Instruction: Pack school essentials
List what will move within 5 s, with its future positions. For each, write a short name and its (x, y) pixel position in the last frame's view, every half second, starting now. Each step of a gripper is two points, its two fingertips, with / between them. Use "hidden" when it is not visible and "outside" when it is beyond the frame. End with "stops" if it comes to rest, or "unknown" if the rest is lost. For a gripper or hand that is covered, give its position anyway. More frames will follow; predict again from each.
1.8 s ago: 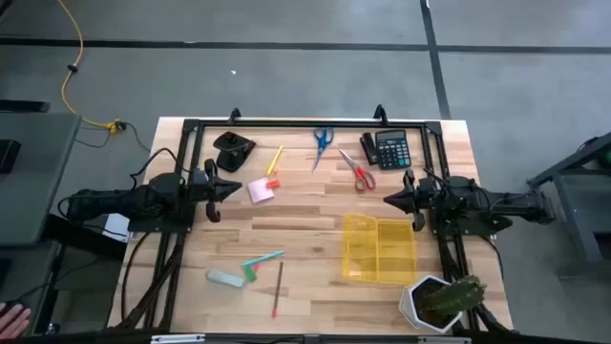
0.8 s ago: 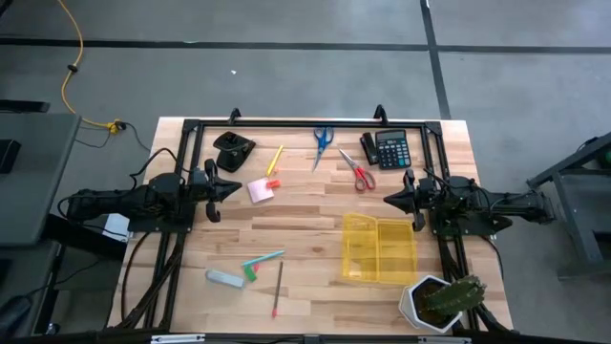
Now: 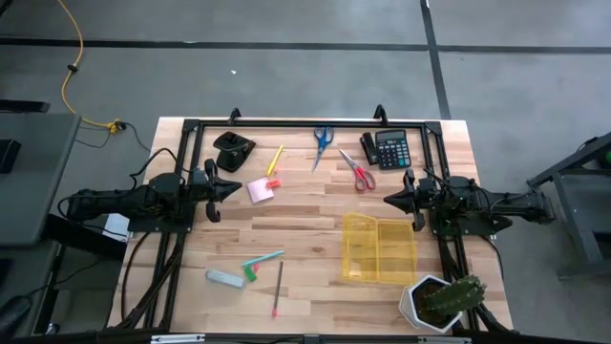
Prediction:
robot's left gripper: (242, 186)/(242, 186) (242, 186)/(242, 186) (242, 186)/(242, 186) (242, 186)/(242, 186) (242, 186)/(242, 186) (242, 185)/(242, 185) (231, 167)/(231, 167) (232, 156)/(232, 156) stops
robot's right gripper: (383, 200)/(383, 200) (383, 200)/(383, 200) (383, 200)/(383, 200) (383, 200)/(383, 200) (414, 158)/(414, 158) (387, 154)/(387, 154) (350, 157)/(350, 157) (347, 148)/(347, 148) (354, 176)/(362, 172) (359, 183)/(369, 179) (361, 187)/(370, 183)

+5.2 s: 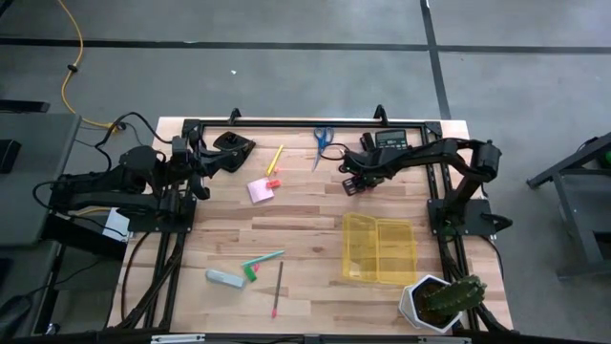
red-handled scissors: (360, 173) (360, 169) (359, 171) (358, 178) (358, 182) (353, 182) (364, 227) (379, 249) (381, 251) (369, 247) (361, 250)
robot's left gripper: (234, 155)/(234, 155) (233, 154)/(233, 154) (233, 154)/(233, 154) (233, 151)/(233, 151) (246, 168)/(246, 168) (252, 171)/(252, 171) stops
robot's right gripper: (362, 186)/(369, 183) (367, 181)/(369, 180) (363, 179)/(365, 178) (365, 188)/(366, 187) (356, 189)/(356, 187) (354, 193)/(354, 193) (369, 240)/(369, 240) (392, 260)/(392, 260) (384, 255)/(384, 255) (371, 254)/(371, 254) (367, 256)/(368, 256)

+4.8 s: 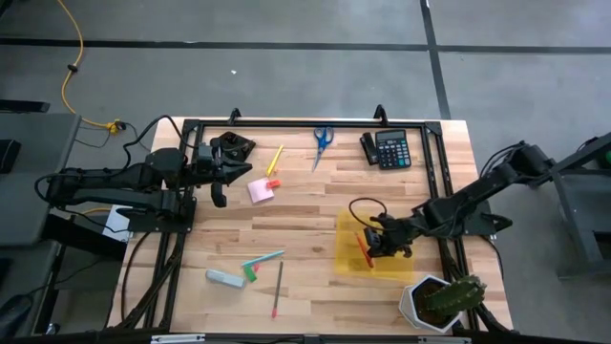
robot's left gripper: (252, 166)/(252, 166) (252, 166)/(252, 166) (252, 166)/(252, 166) (251, 169)/(251, 169) (249, 165)/(249, 165) (256, 160)/(256, 160) (263, 178)/(263, 183) (265, 237)/(265, 249) (268, 253)/(269, 265) (266, 252)/(267, 259) (266, 254)/(266, 254)
robot's right gripper: (367, 256)/(367, 256) (364, 254)/(369, 255) (357, 247)/(362, 248) (337, 185)/(339, 179) (336, 168)/(337, 160) (336, 166)/(337, 158) (336, 166)/(337, 158) (336, 166)/(337, 158) (336, 169)/(337, 161) (337, 164)/(339, 156) (337, 163)/(339, 155)

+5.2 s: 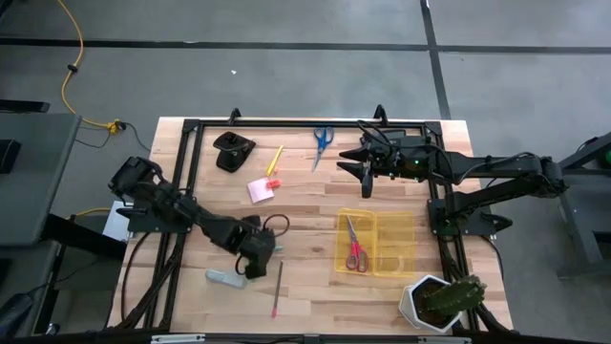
light blue pen: (264, 253) (264, 211) (273, 182) (272, 174) (297, 174) (310, 173) (312, 175) (314, 176) (330, 173) (349, 170) (347, 195)
robot's left gripper: (266, 249)/(266, 250) (272, 208)/(272, 209) (275, 177)/(275, 178) (274, 170)/(274, 171) (299, 171)/(300, 172) (308, 170)/(309, 171) (310, 173)/(311, 174) (309, 171)/(309, 172) (264, 149)/(265, 157) (243, 159)/(242, 167) (245, 160)/(244, 169)
robot's right gripper: (337, 163)/(339, 155) (337, 164)/(339, 157) (330, 165)/(332, 158) (321, 171)/(322, 164) (306, 168)/(307, 161) (303, 167)/(304, 160) (303, 170)/(303, 165) (303, 168)/(303, 167) (334, 162)/(334, 162) (343, 160)/(343, 160) (337, 186)/(337, 186)

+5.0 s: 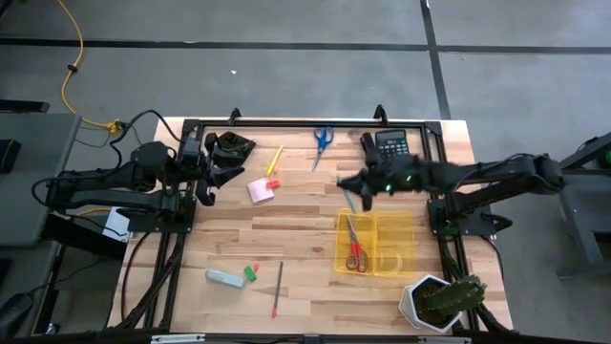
light blue pen: (347, 195) (348, 228) (348, 245) (344, 246) (341, 245) stops
robot's left gripper: (245, 160)/(244, 169) (245, 156)/(245, 164) (245, 155)/(245, 163) (244, 153)/(245, 161) (245, 153)/(245, 161) (245, 153)/(245, 161) (245, 153)/(245, 161) (245, 153)/(245, 161) (245, 153)/(245, 161) (263, 142)/(271, 150) (278, 144)/(287, 151)
robot's right gripper: (337, 186)/(337, 186) (344, 213)/(344, 213) (346, 229)/(346, 229) (340, 232)/(342, 233) (341, 232)/(343, 233) (345, 220)/(347, 221) (329, 182)/(329, 180) (325, 163)/(325, 162) stops

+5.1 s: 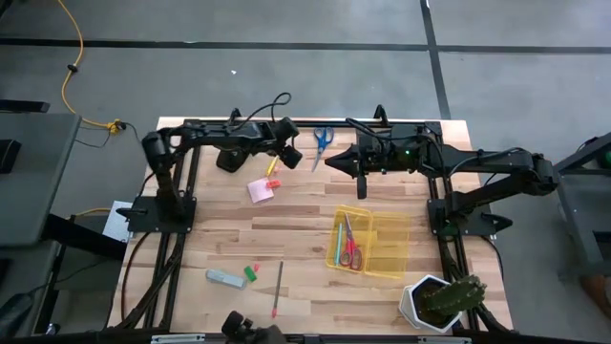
yellow pen: (274, 161) (275, 161) (274, 154) (272, 144) (268, 142) (264, 160) (277, 163) (291, 168) (297, 171) (311, 167) (335, 174)
robot's left gripper: (278, 146)/(287, 152) (275, 158)/(283, 162) (279, 161)/(280, 162) (287, 132)/(287, 132) (266, 141)/(266, 141) (263, 153)/(263, 153) (279, 158)/(279, 159) (300, 168)/(300, 168) (300, 166)/(300, 166) (284, 156)/(285, 162) (230, 138)/(230, 148)
robot's right gripper: (325, 162)/(325, 162) (325, 160)/(325, 160) (326, 161)/(326, 161) (326, 160)/(326, 160) (326, 159)/(326, 159) (324, 161)/(324, 161) (308, 163)/(309, 156) (296, 162)/(297, 153) (296, 157)/(296, 156) (309, 158)/(309, 157) (335, 164)/(335, 164)

